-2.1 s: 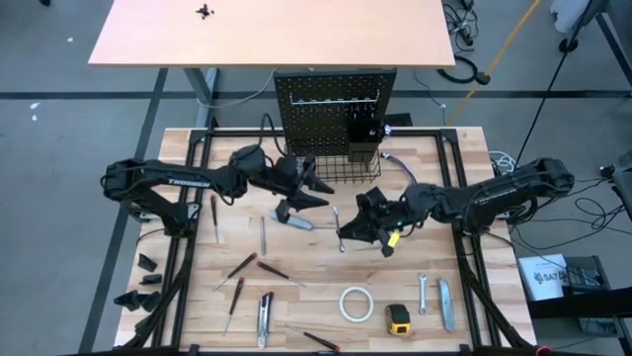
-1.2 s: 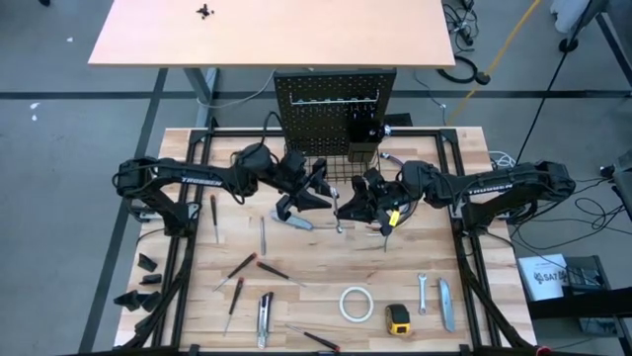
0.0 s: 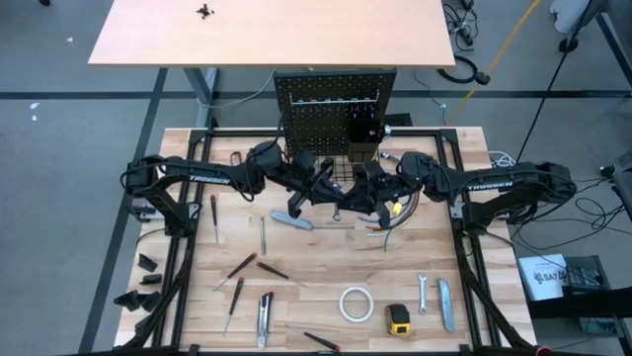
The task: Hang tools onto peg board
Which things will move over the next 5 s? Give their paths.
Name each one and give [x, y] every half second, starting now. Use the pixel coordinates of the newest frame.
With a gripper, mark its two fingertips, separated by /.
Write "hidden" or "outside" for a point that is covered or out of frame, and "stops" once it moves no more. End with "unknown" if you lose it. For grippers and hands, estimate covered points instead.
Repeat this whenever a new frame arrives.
silver combination wrench: [337, 202] [329, 181] [314, 176] [308, 183] [309, 181] [311, 179] [312, 177] [313, 177] [316, 175] stops
robot's left gripper: [344, 198]/[344, 198] [338, 173]/[338, 174] [320, 172]/[320, 172] [319, 179]/[319, 179] [320, 175]/[320, 175] [321, 174]/[321, 174] [320, 171]/[321, 171] [323, 168]/[323, 169] [326, 167]/[326, 168] [331, 170]/[331, 171] [331, 170]/[331, 170]
robot's right gripper: [336, 204]/[335, 201] [339, 177]/[336, 165] [338, 181]/[335, 169] [334, 189]/[333, 175] [334, 189]/[333, 175] [334, 194]/[332, 179] [327, 196]/[326, 181] [323, 187]/[323, 171] [319, 184]/[321, 169] [319, 188]/[320, 173] [319, 185]/[320, 174]

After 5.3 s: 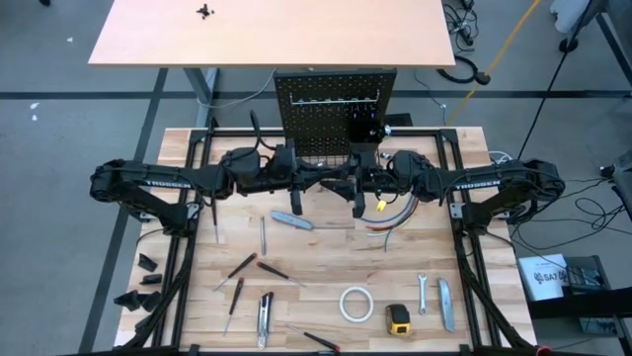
silver combination wrench: [320, 178] [322, 174] [335, 159] [368, 133] [374, 139] [386, 136] [387, 132] [373, 134] [363, 135] [355, 137] [355, 138]
robot's left gripper: [331, 170]/[331, 170] [330, 170]/[331, 174] [310, 161]/[312, 173] [281, 148]/[284, 162] [277, 142]/[281, 153] [277, 137]/[281, 148] [277, 135]/[281, 144] [278, 136]/[281, 146] stops
robot's right gripper: [320, 181]/[320, 173] [318, 179]/[318, 179] [332, 157]/[332, 157] [371, 126]/[371, 126] [369, 146]/[369, 146] [402, 122]/[403, 122] [399, 117]/[399, 117] [391, 121]/[392, 121] [382, 119]/[382, 119] [371, 126]/[371, 126] [370, 127]/[377, 123]

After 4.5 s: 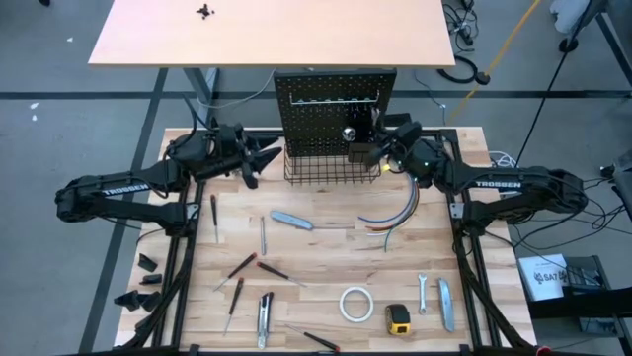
robot's left gripper: [279, 138]/[282, 148] [279, 139]/[282, 150] [279, 139]/[282, 149] [279, 138]/[281, 149] [280, 145]/[280, 158] [283, 159]/[283, 173] [283, 176]/[283, 190] [282, 186]/[281, 200] stops
robot's right gripper: [371, 126]/[371, 126] [370, 127]/[377, 123] [372, 141]/[374, 130] [370, 165]/[369, 153] [360, 181]/[360, 170] [354, 225]/[356, 216] [383, 251]/[389, 245] [412, 279]/[421, 275] [418, 285]/[427, 282] [417, 293]/[426, 289] [414, 286]/[416, 286]

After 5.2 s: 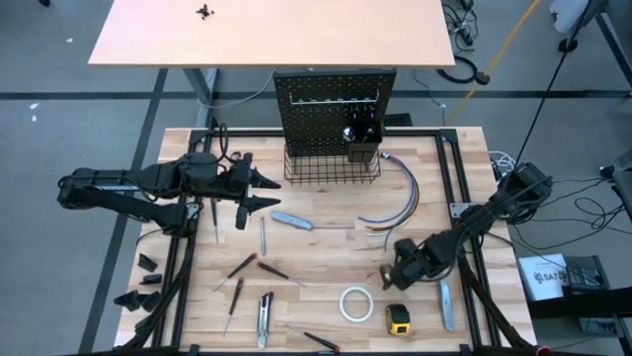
robot's left gripper: [282, 187]/[281, 200] [282, 188]/[281, 202] [301, 198]/[300, 211] [323, 204]/[323, 216] [328, 200]/[329, 211] [331, 204]/[331, 215] [338, 228]/[338, 234] [339, 239]/[339, 245] [332, 250]/[331, 258] [323, 253]/[323, 260] [323, 250]/[322, 258]
robot's right gripper: [396, 273]/[396, 273] [362, 251]/[362, 251] [355, 255]/[355, 255] [371, 248]/[371, 248] [374, 236]/[374, 236] [370, 227]/[370, 227] [379, 245]/[379, 245] [373, 259]/[377, 252] [362, 264]/[368, 259] [360, 271]/[365, 266] [364, 266]/[368, 261]

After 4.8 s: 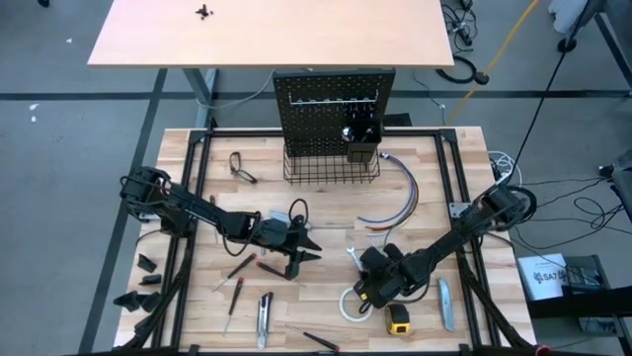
robot's left gripper: [322, 251]/[321, 258] [324, 248]/[324, 256] [327, 249]/[327, 256] [326, 255]/[325, 263] [326, 255]/[326, 262] [330, 254]/[329, 261] [327, 254]/[327, 262] [329, 245]/[329, 251] [343, 247]/[343, 254] [347, 250]/[347, 257] [350, 242]/[351, 248]

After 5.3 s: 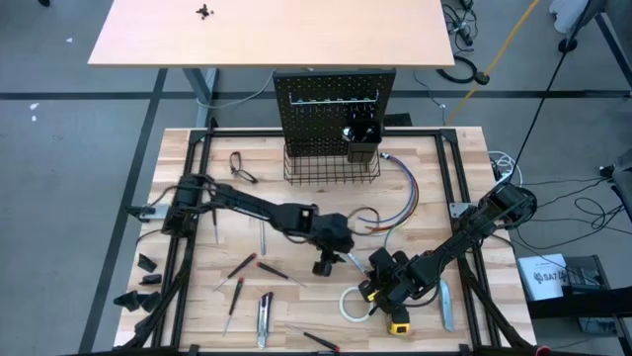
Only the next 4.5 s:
silver combination wrench: [358, 263] [358, 263] [358, 263] [358, 262] [357, 261] [357, 260] [354, 253] [354, 246] [351, 240] [345, 232]
robot's left gripper: [347, 254]/[344, 262] [354, 253]/[346, 265] [352, 249]/[345, 261] [351, 253]/[346, 260] [345, 257]/[344, 259] [347, 256]/[346, 257] [347, 255]/[346, 256] [353, 248]/[352, 249] [350, 232]/[350, 234] [340, 225]/[339, 226]
robot's right gripper: [371, 274]/[371, 274] [371, 273]/[371, 273] [370, 270]/[370, 270] [367, 268]/[367, 268] [366, 268]/[366, 268] [365, 267]/[366, 265] [372, 263]/[374, 260] [375, 267]/[377, 264] [382, 247]/[382, 245] [384, 222]/[383, 222]

